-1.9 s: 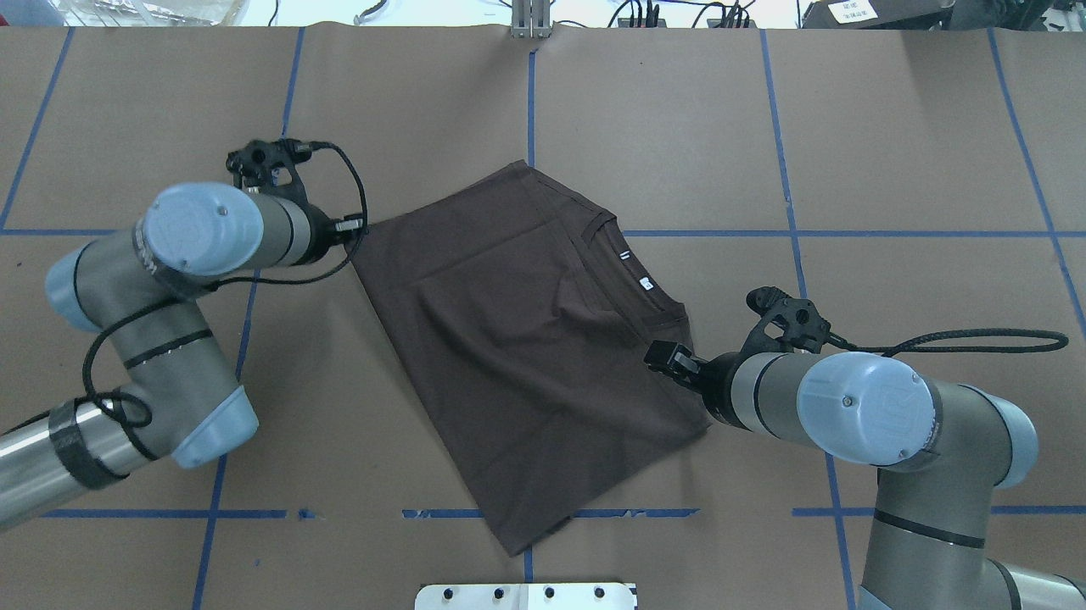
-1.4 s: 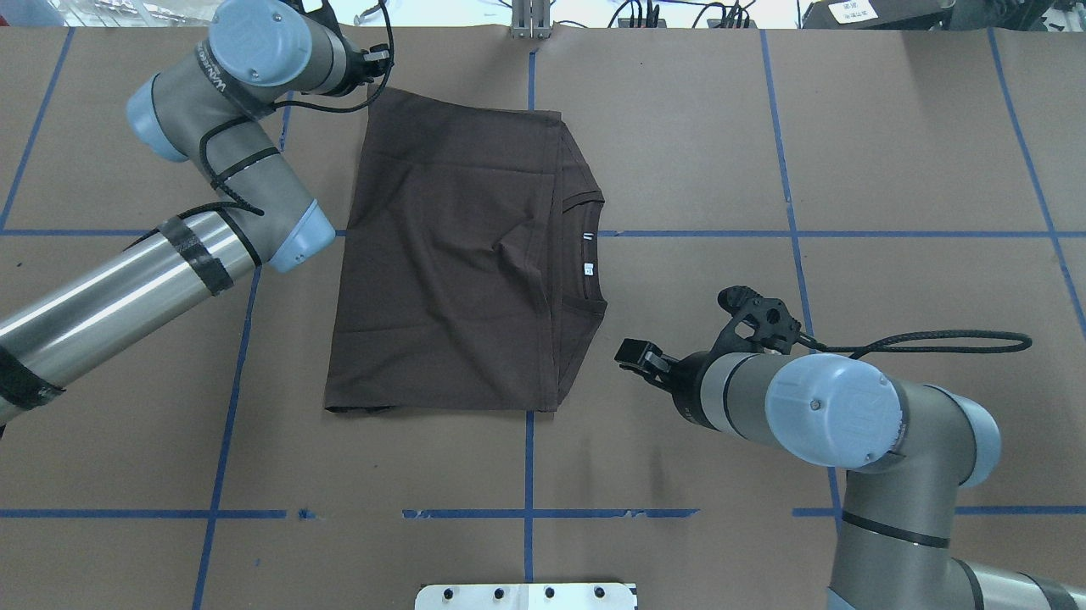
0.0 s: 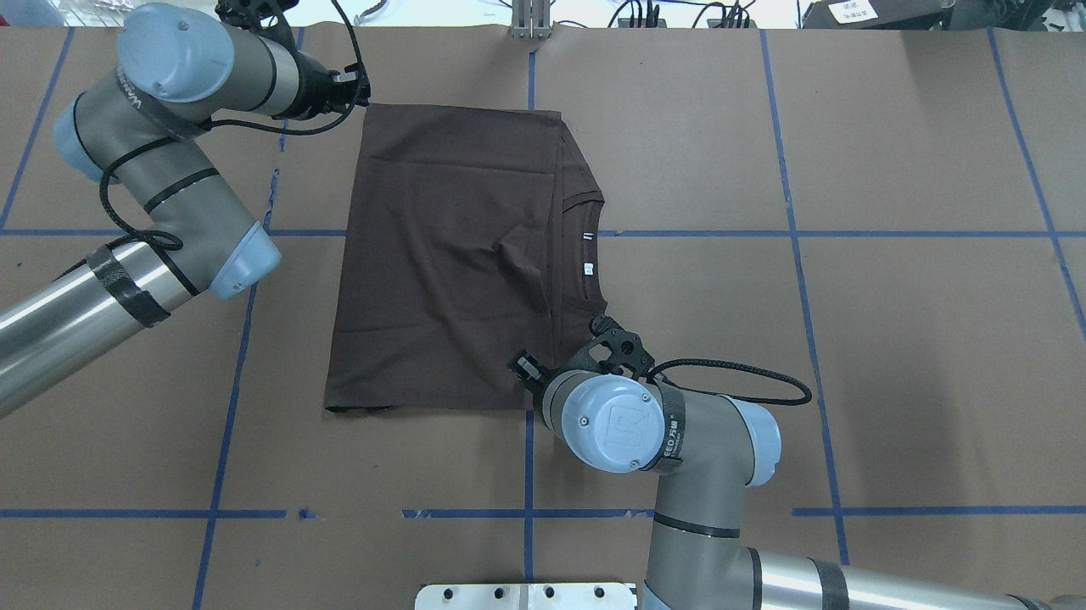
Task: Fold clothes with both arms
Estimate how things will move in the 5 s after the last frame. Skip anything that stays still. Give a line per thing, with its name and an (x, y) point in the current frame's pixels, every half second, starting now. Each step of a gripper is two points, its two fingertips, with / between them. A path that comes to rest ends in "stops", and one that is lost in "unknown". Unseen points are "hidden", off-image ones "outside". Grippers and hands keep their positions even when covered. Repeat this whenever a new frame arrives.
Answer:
dark brown T-shirt: (462, 259) (462, 259) (463, 260) (480, 272) (483, 277) (486, 282) (487, 283) (487, 283) (507, 323) (522, 327) (531, 313)
robot's left gripper: (344, 106)/(364, 100) (344, 107)/(364, 100) (346, 111)/(366, 104) (366, 229)/(385, 219) (362, 366)/(394, 351) (356, 423)/(394, 406) (356, 438)/(391, 422) (373, 442)/(383, 437) (402, 443)/(404, 442) (412, 424)/(414, 423) (421, 293)/(423, 293)
robot's right gripper: (526, 374)/(563, 409) (537, 386)/(549, 397) (540, 386)/(542, 388) (563, 387)/(565, 389) (573, 395)/(575, 397) (573, 397)/(575, 399) (574, 396)/(576, 398) (573, 396)/(576, 398) (588, 424)/(590, 426) (620, 422)/(623, 424) (607, 304)/(610, 306)

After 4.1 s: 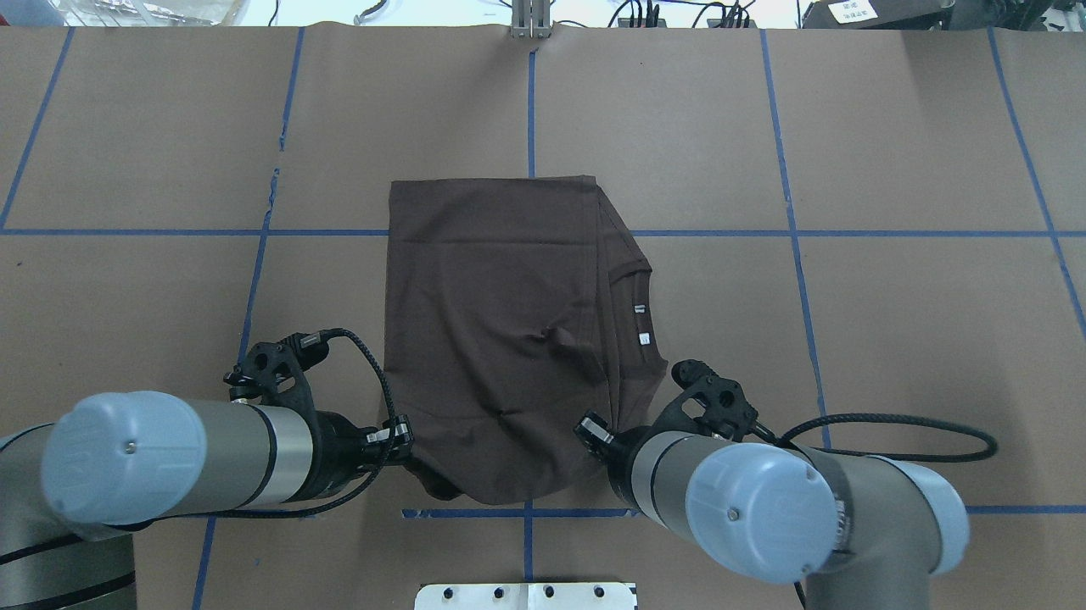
dark brown T-shirt: (514, 337) (525, 323) (530, 309) (526, 298) stops
robot's left gripper: (406, 450)/(408, 449) (421, 378)/(422, 378) (420, 271)/(422, 270) (410, 193)/(416, 191) (345, 141)/(383, 129) (204, 107)/(246, 104) outside outside outside outside outside
robot's right gripper: (599, 447)/(601, 449) (618, 380)/(621, 382) (601, 283)/(603, 285) (577, 202)/(595, 218) (594, 124)/(642, 161) (758, 95)/(813, 122) (1007, 58)/(1076, 63) outside outside outside outside

